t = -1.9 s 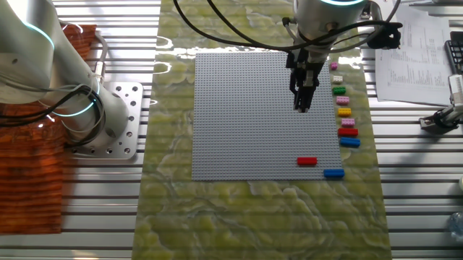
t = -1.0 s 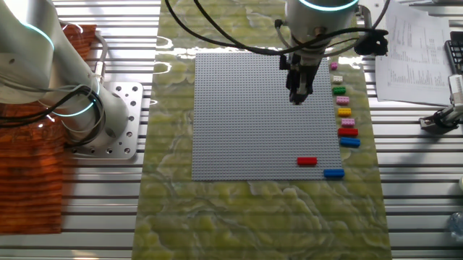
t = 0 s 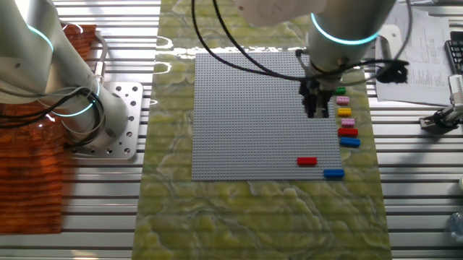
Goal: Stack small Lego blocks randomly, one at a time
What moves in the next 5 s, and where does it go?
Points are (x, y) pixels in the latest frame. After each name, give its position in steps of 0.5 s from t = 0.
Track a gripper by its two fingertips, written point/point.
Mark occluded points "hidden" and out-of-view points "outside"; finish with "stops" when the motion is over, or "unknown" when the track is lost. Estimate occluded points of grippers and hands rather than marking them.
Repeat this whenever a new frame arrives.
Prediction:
gripper: (309, 109)/(309, 109) (318, 112)/(318, 112) (319, 111)/(319, 111) (318, 111)/(318, 111) (319, 111)/(319, 111) (324, 120)/(324, 120) (340, 130)/(340, 130) (349, 137)/(349, 137) (351, 137)/(353, 144) (356, 136)/(358, 143) (354, 133)/(357, 146)

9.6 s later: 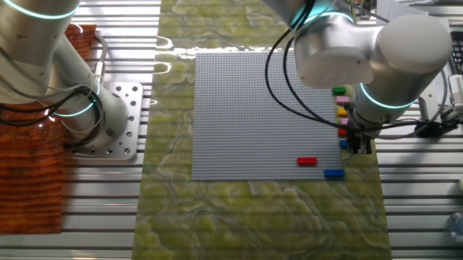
long blue Lego brick: (349, 144) (344, 142) (339, 140) (321, 140) (303, 141) (291, 142) (290, 144) (290, 144) (288, 145) (283, 146) (279, 147)
gripper: (351, 140)/(352, 144) (355, 134)/(356, 138) (337, 137)/(338, 142) (305, 141)/(306, 146) (295, 138)/(295, 143) (293, 141)/(293, 145) (291, 141)/(292, 145) (291, 141)/(292, 146) (291, 141)/(292, 146) (286, 142)/(286, 146) (280, 143)/(280, 148)

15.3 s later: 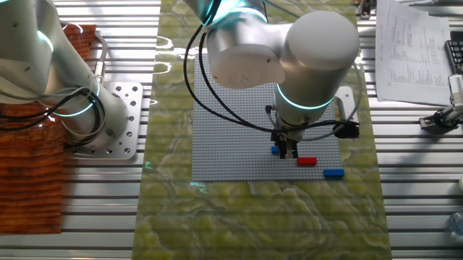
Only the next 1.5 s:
gripper: (282, 148)/(282, 148) (279, 140)/(279, 140) (279, 136)/(279, 136) (278, 134)/(278, 134)

